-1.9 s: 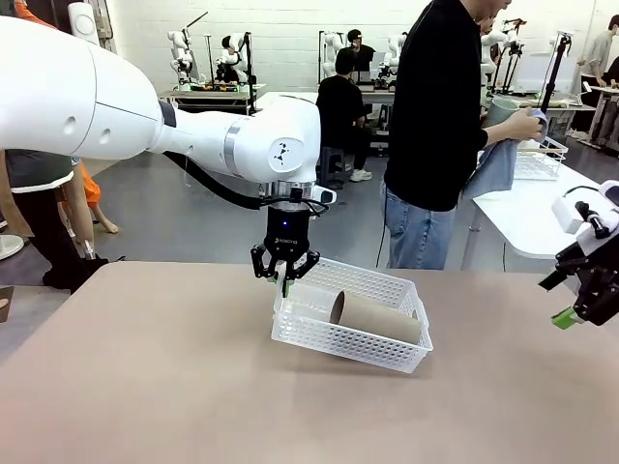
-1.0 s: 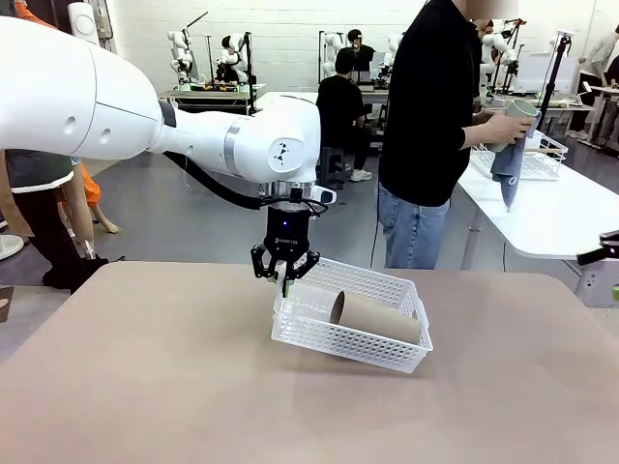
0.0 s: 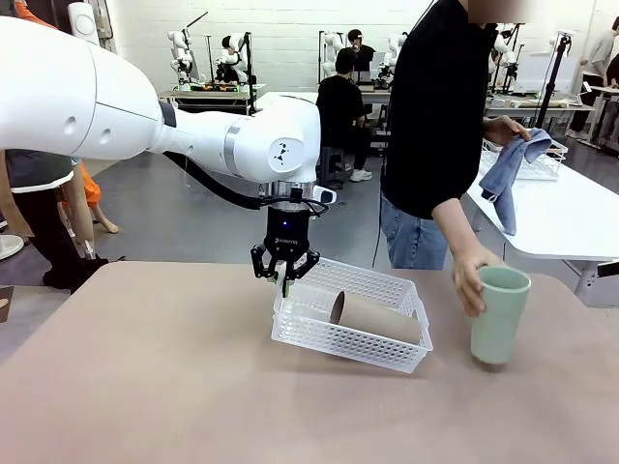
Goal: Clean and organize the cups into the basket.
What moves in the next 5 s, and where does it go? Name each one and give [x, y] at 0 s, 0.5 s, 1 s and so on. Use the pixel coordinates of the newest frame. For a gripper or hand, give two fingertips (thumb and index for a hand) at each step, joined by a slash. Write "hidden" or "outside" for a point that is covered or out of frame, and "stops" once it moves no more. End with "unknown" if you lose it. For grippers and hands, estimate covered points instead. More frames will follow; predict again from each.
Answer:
brown cup: hidden hidden hidden [505, 138] [505, 138] [505, 138] hidden hidden [514, 104] stops
blue cloth: [511, 174] [504, 167] [498, 160] [487, 151] [495, 151] [498, 135] [506, 138] [514, 130] [525, 116] stops
hand on the left: [520, 132]/[530, 138] [514, 125]/[523, 129] [507, 118]/[516, 120] [500, 108]/[512, 108] [504, 106]/[516, 104] [496, 109]/[509, 105] [497, 106]/[510, 104] [499, 101]/[512, 101] [503, 91]/[516, 93] [505, 88]/[518, 86] [506, 90]/[520, 84]
hand on the right: [507, 269]/[483, 289] [508, 194]/[505, 209] [509, 119]/[527, 130] [509, 109]/[517, 113] [512, 107]/[522, 110] [515, 110]/[520, 114] [514, 107]/[521, 101] [514, 98]/[522, 93] [511, 88]/[520, 86] [509, 97]/[520, 97] [509, 97]/[520, 96]
robot's right gripper: [602, 272]/outside [603, 272]/outside [603, 272]/outside [603, 272]/outside [570, 280]/[600, 303] [534, 305]/[555, 324] [532, 310]/[550, 328] [516, 322]/[537, 343] [510, 319]/[532, 344] [503, 312]/[524, 337] [497, 310]/[519, 335]

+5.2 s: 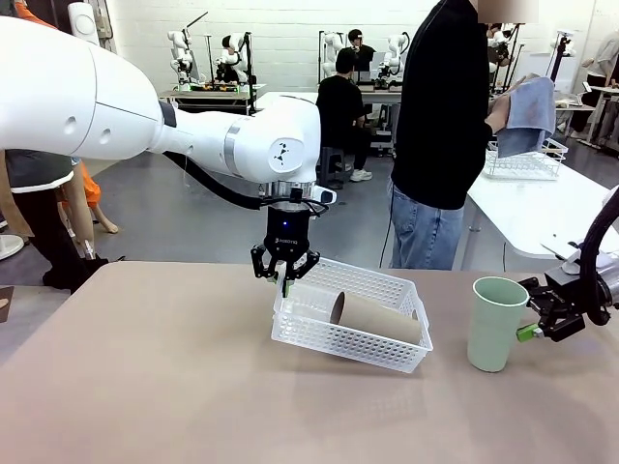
green cup: [495, 323] [495, 323] [494, 323] [495, 324] [497, 326] [498, 329] [493, 328] [488, 327] [486, 296] [486, 246] [485, 193]
brown cup: [516, 101] [516, 101] [515, 102] [515, 104] [517, 105] [518, 107] [517, 109] [515, 110] [514, 111] stops
blue cloth: [526, 117] [525, 119] [523, 120] [524, 121] [526, 122] [529, 123] [527, 124] [525, 126] stops
hand on the left: [506, 92]/[521, 84] [505, 93]/[520, 86] [504, 93]/[518, 88] [504, 95]/[518, 90] [504, 97]/[519, 92] stops
robot's right gripper: [495, 310]/[518, 336] [490, 313]/[513, 338] [491, 315]/[514, 339] [497, 327]/[528, 351] [497, 329]/[534, 353] [487, 330]/[522, 354] [473, 333]/[508, 356] [468, 343]/[485, 355] [468, 338]/[488, 351] [470, 251]/[481, 264] [467, 210]/[473, 215]

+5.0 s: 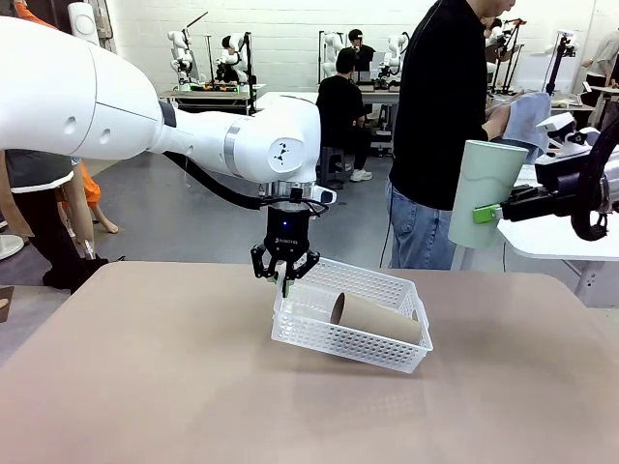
green cup: [485, 193] [456, 212] [428, 230] [399, 248] [384, 265] [377, 277] [376, 284] [373, 295] stops
blue cloth: [525, 130] [527, 132] [528, 135] [530, 138] [516, 149] [513, 147] [509, 146] [509, 150] [512, 149] [519, 145] [521, 145]
hand on the left: [506, 101]/[520, 95] outside outside outside outside outside outside outside outside outside [506, 116]/[518, 119]
hand on the right: [508, 106]/[520, 106] outside outside outside outside outside outside outside outside outside [530, 105]/[543, 111]
robot's right gripper: [467, 210]/[473, 215] [461, 219]/[459, 232] [438, 237]/[426, 252] [415, 259]/[410, 271] [394, 274]/[395, 285] [386, 290]/[388, 300] [388, 293]/[390, 303] [386, 291]/[389, 303] [386, 290]/[389, 303] [396, 251]/[406, 264] [562, 222]/[612, 246]

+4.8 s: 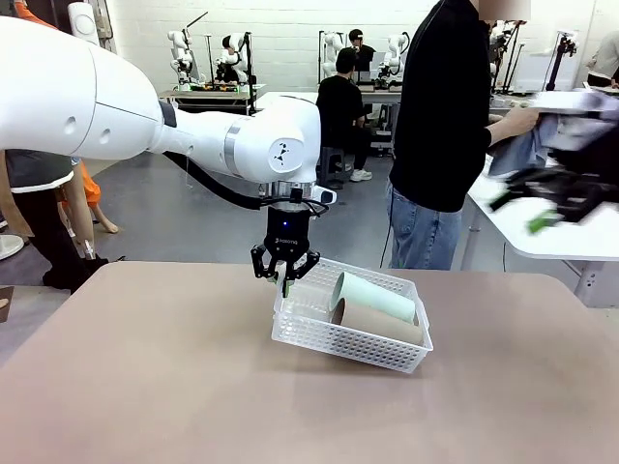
brown cup: [513, 127] [513, 125] [512, 150] [508, 217] [504, 283] [502, 322] stops
blue cloth: [522, 143] [519, 149] [517, 153] [517, 157] [516, 161] [514, 161] [509, 154] [487, 145] [486, 145] [491, 155] [499, 168]
hand on the left: [506, 117]/[517, 121] [506, 113]/[519, 116] [508, 114]/[522, 116] [514, 121]/[527, 124] [521, 128]/[531, 132] [522, 130]/[532, 134] [516, 124]/[526, 128] [494, 117]/[505, 120] [491, 114]/[503, 116] [506, 109]/[519, 108] [513, 110]/[524, 109]
hand on the right: [529, 106]/[541, 111] [531, 104]/[546, 112] [530, 125]/[541, 137] [523, 183]/[521, 199] [516, 240]/[501, 261] [520, 245]/[507, 264] [540, 170]/[552, 179] [502, 120]/[511, 124] [503, 116]/[513, 120] [517, 110]/[525, 117] [547, 102]/[553, 108]
robot's right gripper: [484, 211]/[516, 230] [600, 245]/outside [595, 244]/outside [594, 243]/outside [594, 243]/outside [594, 243]/outside [594, 243]/outside [592, 243]/outside [552, 279]/[579, 302] [538, 296]/[564, 317] [541, 298]/[567, 319]

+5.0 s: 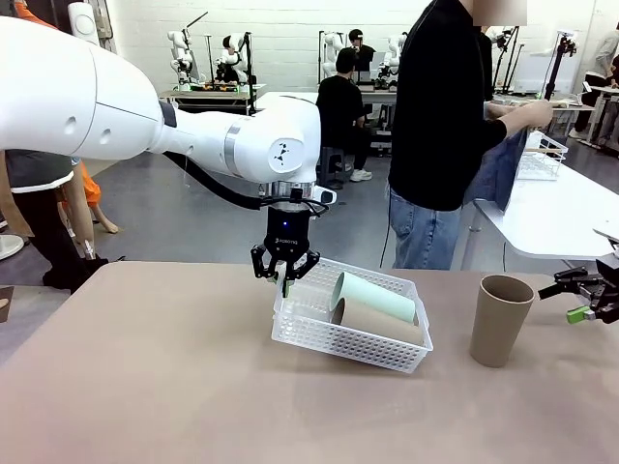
brown cup: [501, 320] [501, 320] [501, 320] [501, 320] [501, 320] [492, 317] [489, 316] [495, 319] [498, 321] [491, 318] [489, 317]
blue cloth: [499, 168] [512, 166] [574, 154] [575, 193] [546, 203] [551, 201] [552, 202] [553, 203] [551, 203] [542, 196] [544, 200]
hand on the left: [513, 110]/[524, 109] [515, 120]/[523, 115] [548, 114]/[555, 108] [519, 151]/[524, 150] [521, 162]/[527, 162] outside [530, 179]/[537, 181] [529, 179]/[536, 181] [529, 179]/[536, 182] outside outside
hand on the right: [547, 102]/[553, 108] [575, 129]/[578, 140] [610, 122]/[611, 131] [574, 174]/[577, 186] [565, 193]/[568, 203] [590, 206]/[598, 214] [578, 206]/[585, 214] [562, 200]/[564, 209] [552, 193]/[551, 202] [564, 183]/[571, 189] [564, 193]/[573, 200]
robot's right gripper: [541, 298]/[567, 319] [526, 319]/[557, 345] [508, 310]/[536, 336] [493, 315]/[522, 340] [488, 316]/[517, 341] [481, 313]/[509, 337] [477, 313]/[506, 336] [481, 323]/[516, 345] [475, 323]/[509, 343] [464, 325]/[496, 345] [463, 328]/[492, 345]

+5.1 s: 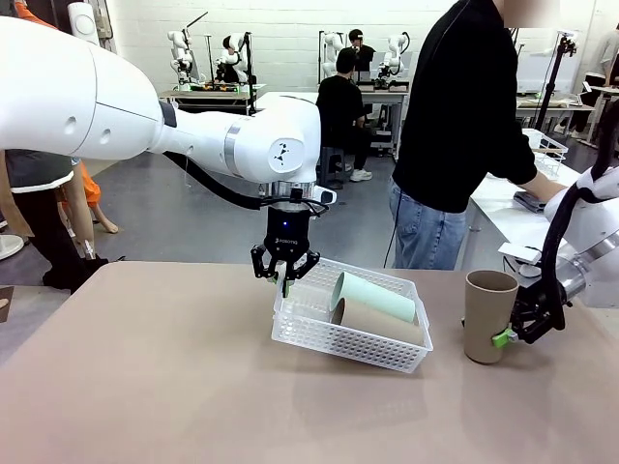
brown cup: [488, 316] [489, 273] [489, 231] [480, 209] [437, 221] [406, 245] [398, 264] [390, 284] [386, 292] stops
hand on the right: [563, 196]/[573, 203] [526, 206]/[531, 214] [488, 215]/[488, 225] [461, 233]/[455, 242] [453, 232]/[447, 243] [466, 240]/[460, 252] [472, 247]/[466, 259] [479, 254]/[472, 265] [483, 252]/[475, 264] stops
robot's right gripper: [465, 328]/[492, 344] [476, 272]/[494, 285] [472, 217]/[483, 224] [474, 226]/[486, 233] [426, 240]/[433, 245] [405, 272]/[409, 275] [391, 296]/[396, 301] [395, 304]/[402, 311] [392, 307]/[401, 316] [390, 298]/[402, 308] [393, 295]/[405, 304]

